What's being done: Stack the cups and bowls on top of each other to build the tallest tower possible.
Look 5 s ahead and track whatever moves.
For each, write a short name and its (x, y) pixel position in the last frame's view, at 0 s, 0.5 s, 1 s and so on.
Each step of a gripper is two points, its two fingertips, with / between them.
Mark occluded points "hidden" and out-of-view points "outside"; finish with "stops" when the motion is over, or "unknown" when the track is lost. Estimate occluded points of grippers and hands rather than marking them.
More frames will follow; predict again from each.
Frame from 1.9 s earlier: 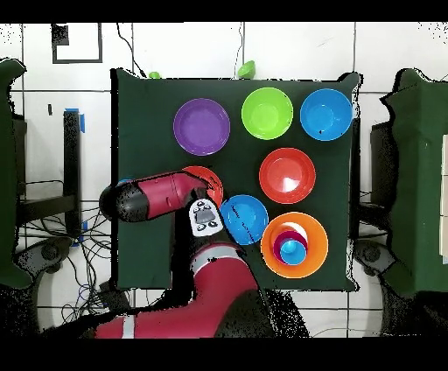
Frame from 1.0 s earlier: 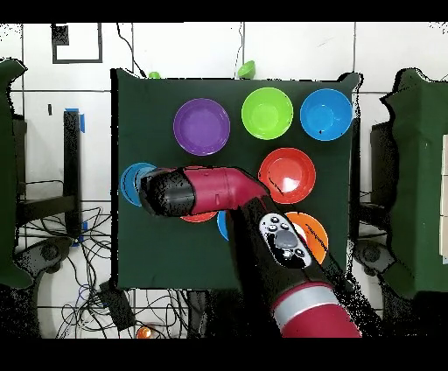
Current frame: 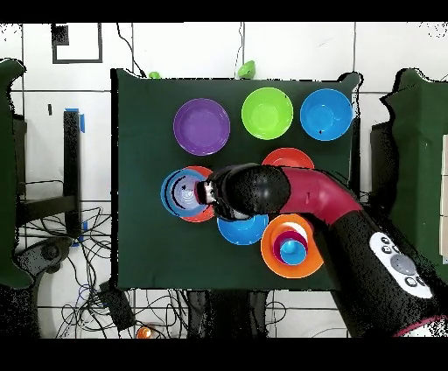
translucent blue bowl: (185, 193) (210, 207) (239, 215) (267, 223) (289, 231) (302, 244) (298, 250) (293, 251) (293, 251) (293, 251) (287, 250)
robot gripper: (197, 193)/(204, 193) (223, 205)/(230, 205) (253, 214)/(259, 213) (278, 222)/(284, 221) (303, 233)/(309, 232) (316, 245)/(323, 244) (312, 250)/(318, 248) (308, 250)/(314, 248) (308, 250)/(314, 248) (307, 250)/(314, 248) (300, 249)/(307, 247)

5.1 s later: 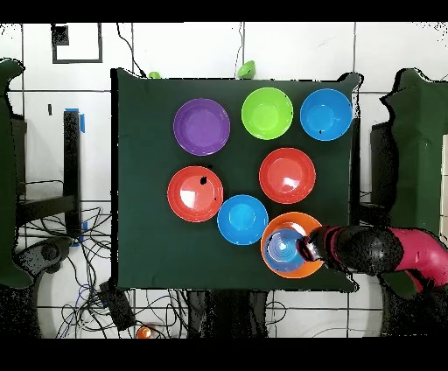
translucent blue bowl: (286, 250) (283, 252) (285, 253) (288, 254) (289, 254) (291, 251) (296, 249) stops
robot gripper: (299, 248)/(305, 246) (295, 249)/(302, 247) (298, 251)/(304, 248) (300, 252)/(307, 250) (301, 252)/(308, 250) (303, 248)/(309, 246) (307, 246)/(314, 243) (311, 245)/(318, 243) stops

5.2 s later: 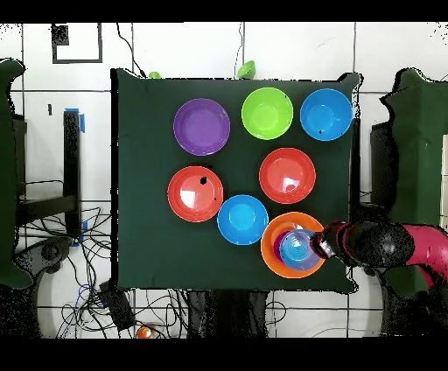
translucent blue bowl: (300, 250) (300, 250) (298, 252) (293, 257) (290, 260) (290, 260) (290, 260) (289, 260) (289, 260) (290, 259) (293, 256)
robot gripper: (311, 245)/(318, 243) (311, 245)/(318, 243) (310, 247)/(316, 245) (305, 252)/(311, 249) (302, 255)/(309, 252) (302, 255)/(309, 252) (302, 255)/(308, 252) (301, 254)/(307, 251) (300, 254)/(307, 251) (301, 254)/(307, 251) (304, 251)/(310, 248)

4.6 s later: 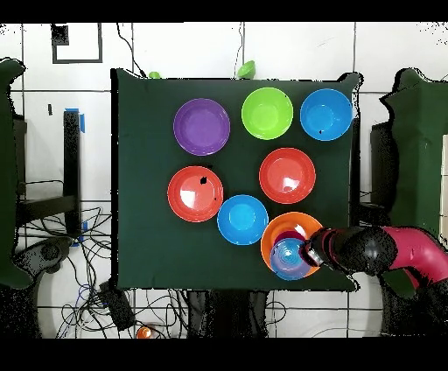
translucent blue bowl: (290, 259) (293, 255) (295, 253) (296, 252) (295, 252) (293, 252) (292, 251) stops
robot gripper: (301, 253)/(307, 251) (305, 250)/(311, 247) (306, 248)/(313, 245) (307, 247)/(313, 244) (307, 247)/(313, 244) (305, 246)/(312, 243) stops

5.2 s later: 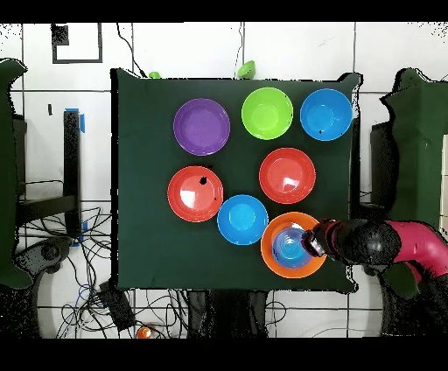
translucent blue bowl: (292, 248) (293, 248) (290, 232) (291, 231) (291, 231) (290, 233) (290, 241) (291, 242) (300, 230) (307, 227) (307, 227)
robot gripper: (304, 244)/(310, 241) (305, 244)/(311, 241) (300, 243)/(316, 237) (302, 244)/(317, 237) (302, 243)/(317, 237) (303, 241)/(318, 236) (305, 241)/(318, 235) (307, 239)/(320, 234) (311, 237)/(323, 229) (314, 239)/(327, 232) (304, 238)/(317, 231)

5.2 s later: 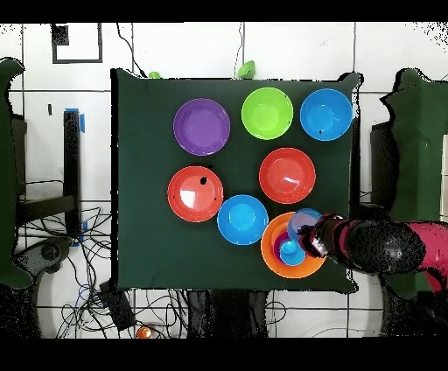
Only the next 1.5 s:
robot gripper: (300, 238)/(314, 230) (273, 217)/(287, 210) (229, 188)/(243, 180) (198, 155)/(212, 147)

